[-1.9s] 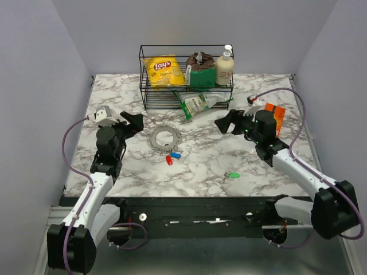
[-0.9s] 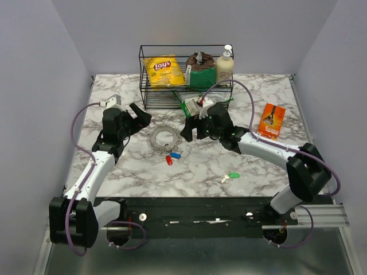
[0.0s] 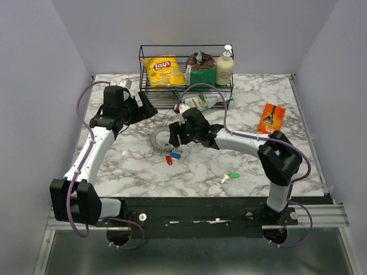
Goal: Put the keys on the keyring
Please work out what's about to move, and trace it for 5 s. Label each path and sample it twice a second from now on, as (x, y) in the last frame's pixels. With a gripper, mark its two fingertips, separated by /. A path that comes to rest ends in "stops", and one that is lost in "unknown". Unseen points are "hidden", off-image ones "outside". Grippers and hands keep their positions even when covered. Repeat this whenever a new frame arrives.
metal keyring disc with tagged keys: (165, 139) (165, 139) (164, 139) (164, 138) (167, 140) (173, 146) (178, 153) stops
robot's left gripper: (141, 117)/(156, 111) (142, 130)/(157, 123) (144, 128)/(158, 121) (143, 130)/(157, 122) (142, 130)/(156, 122) (140, 130)/(154, 123) (140, 132)/(154, 124) (140, 134)/(154, 126) (144, 134)/(158, 127) (164, 138)/(178, 133) (164, 137)/(178, 132)
robot's right gripper: (169, 142)/(180, 136) (171, 144)/(178, 140) (172, 146)/(178, 143) (174, 145)/(176, 144) (179, 143)/(179, 143) (184, 144)/(184, 144) (182, 165)/(186, 162) (181, 154)/(193, 145) (191, 141)/(204, 137) (195, 150)/(204, 147) (195, 155)/(201, 153)

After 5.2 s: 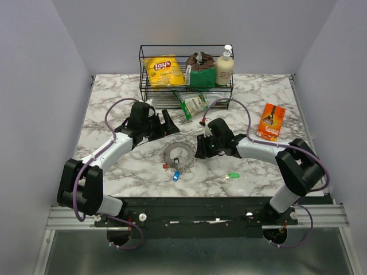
robot's left gripper: (165, 135)/(179, 130) (164, 136)/(178, 131) (164, 137)/(178, 132) (164, 137)/(178, 132) (164, 137)/(178, 133) (163, 136)/(178, 133) (167, 132)/(179, 132) (171, 131)/(181, 134) (179, 132)/(186, 138) (188, 138)/(190, 145) (191, 144)/(192, 148)
robot's right gripper: (196, 156)/(201, 154) (195, 156)/(201, 154) (194, 157)/(198, 155) (193, 156)/(195, 155) (194, 155)/(194, 155) (194, 152)/(194, 152) (192, 152)/(192, 152) (191, 149)/(191, 149) (190, 146)/(190, 146) (192, 144)/(192, 144) (192, 144)/(192, 144)

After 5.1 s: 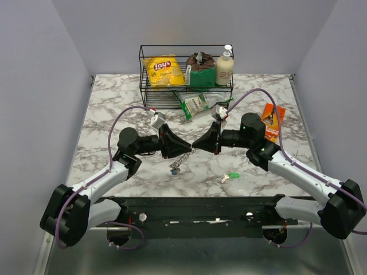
metal keyring disc with tagged keys: (182, 159) (183, 160) (184, 160) (184, 159) (190, 162) (193, 164) stops
robot's left gripper: (191, 144)/(192, 148) (191, 144)/(192, 147) (191, 144)/(192, 147) (192, 144)/(192, 144) (192, 144)/(192, 144) (189, 137)/(189, 137) (179, 140)/(180, 140) (158, 145)/(167, 144) (158, 149)/(167, 146) (160, 156)/(168, 154) (164, 155)/(172, 157)
robot's right gripper: (192, 144)/(192, 144) (192, 146)/(192, 146) (193, 146)/(193, 146) (193, 146)/(193, 146) (193, 148)/(193, 144) (193, 149)/(195, 137) (189, 151)/(195, 139) (179, 153)/(187, 146) (177, 157)/(183, 153) (176, 158)/(183, 154) (189, 150)/(196, 147)

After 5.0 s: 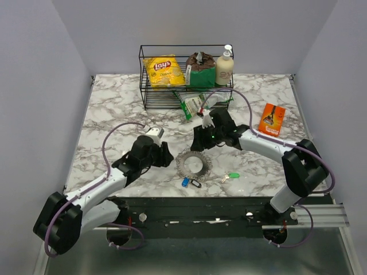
robot's left gripper: (165, 155)/(173, 157) (172, 158)/(181, 162) (174, 167)/(180, 171) (173, 166)/(177, 169) (168, 156)/(176, 159) (144, 149)/(155, 143) (147, 146)/(154, 140) stops
robot's right gripper: (191, 149)/(198, 146) (195, 149)/(202, 147) (196, 150)/(203, 147) (196, 150)/(202, 147) (194, 151)/(201, 146) (168, 170)/(174, 159) (172, 172)/(177, 162) (174, 171)/(177, 164) (173, 168)/(175, 164) (171, 167)/(173, 163) (171, 168)/(174, 161)

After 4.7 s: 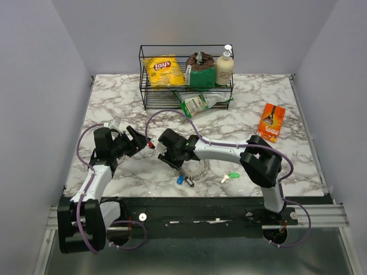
metal keyring disc with tagged keys: (192, 164) (192, 164) (192, 164) (192, 164) (192, 164) (192, 165) (192, 165) (188, 165) (183, 163) (181, 161) (179, 158)
robot's left gripper: (145, 145)/(152, 139) (145, 144)/(152, 138) (144, 144)/(151, 138) (143, 145)/(151, 139) (144, 145)/(151, 139) (144, 145)/(151, 139) (144, 145)/(151, 139) (147, 144)/(154, 140) (144, 137)/(152, 136) (152, 132)/(158, 135) (170, 139)/(175, 146)
robot's right gripper: (171, 167)/(174, 162) (170, 168)/(174, 161) (169, 167)/(172, 160) (169, 167)/(173, 160) (170, 167)/(174, 160) (172, 165)/(173, 163) (173, 164)/(173, 164) (170, 162)/(170, 162) (171, 154)/(171, 154) (176, 148)/(176, 148) (181, 143)/(181, 143)

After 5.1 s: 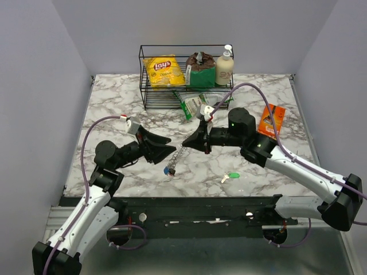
metal keyring disc with tagged keys: (177, 156) (179, 157) (185, 159) (185, 157) (183, 163) (179, 158) (175, 152) (178, 159) (176, 157) (176, 157) (179, 158)
robot's left gripper: (171, 139)/(176, 146) (176, 142)/(178, 148) (183, 149)/(184, 153) (185, 152)/(185, 152) (184, 151)/(184, 151) (182, 148)/(182, 148) (177, 149)/(177, 149) (177, 153)/(177, 153) (178, 153)/(178, 153) (173, 148)/(177, 155) (178, 146)/(181, 155)
robot's right gripper: (182, 144)/(182, 144) (182, 149)/(182, 149) (182, 149)/(182, 149) (182, 149)/(182, 149) (182, 148)/(182, 148) (183, 152)/(185, 136) (186, 157)/(186, 141) (180, 159)/(178, 145) (177, 153)/(177, 153) (179, 152)/(179, 152) (182, 152)/(182, 152)

